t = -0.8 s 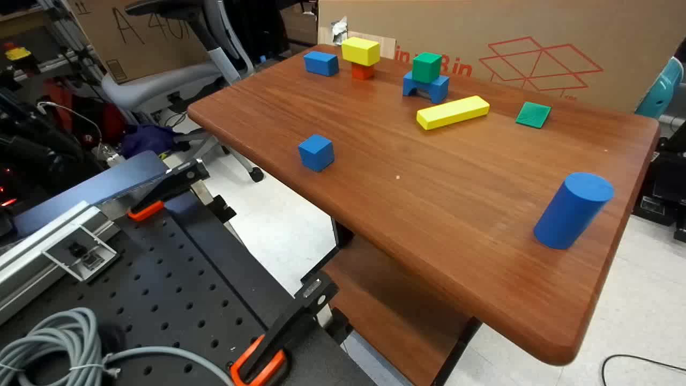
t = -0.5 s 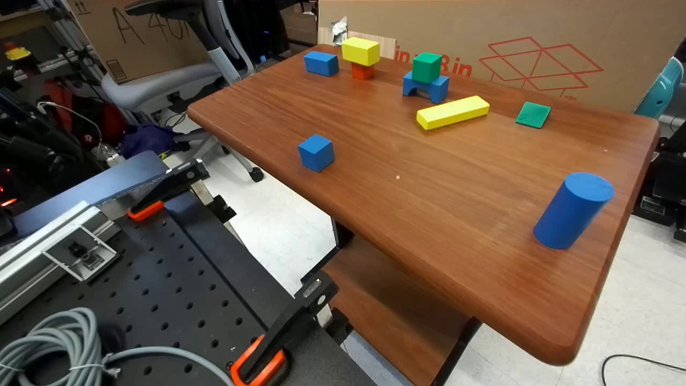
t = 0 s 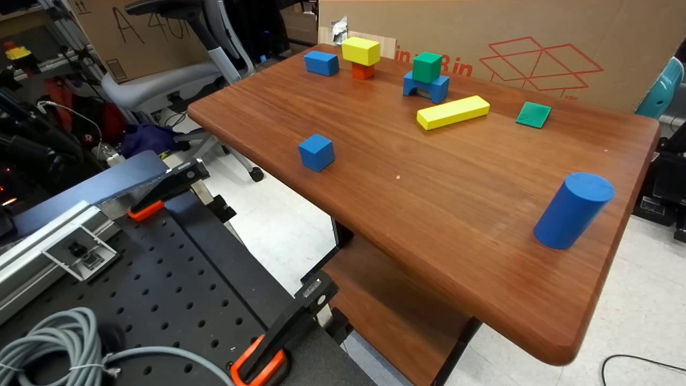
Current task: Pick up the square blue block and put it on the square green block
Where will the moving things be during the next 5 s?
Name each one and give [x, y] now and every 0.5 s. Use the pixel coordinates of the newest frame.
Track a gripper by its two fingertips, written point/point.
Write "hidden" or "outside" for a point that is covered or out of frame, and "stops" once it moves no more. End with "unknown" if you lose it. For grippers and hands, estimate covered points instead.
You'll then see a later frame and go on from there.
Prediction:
blue cube block: [316, 152] [316, 152] [316, 152] [316, 152] [316, 152] [316, 152] [316, 152] [315, 152] [334, 105] [367, 8] [394, 1]
black two-finger gripper: outside outside [235, 41]/[295, 69] [252, 62]/[310, 93] [270, 97]/[326, 129] [280, 119]/[335, 151] [291, 135]/[335, 160] [307, 141]/[329, 155] [329, 98]/[348, 109] [360, 6]/[382, 7] [388, 0]/[409, 0]

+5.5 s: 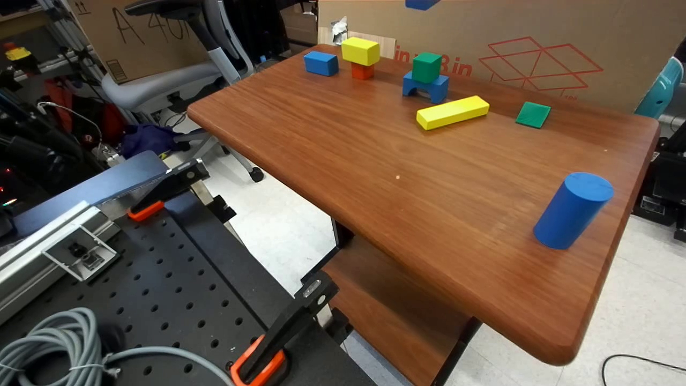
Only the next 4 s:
blue cube block: [423, 0] [428, 13] [432, 26] [431, 40] [428, 41] stops
black two-finger gripper: [418, 0]/[438, 0] [421, 9]/[444, 13] [424, 20]/[448, 26] [423, 33]/[446, 41] [419, 34]/[443, 42] [418, 34]/[444, 41] [416, 34]/[446, 40] outside outside

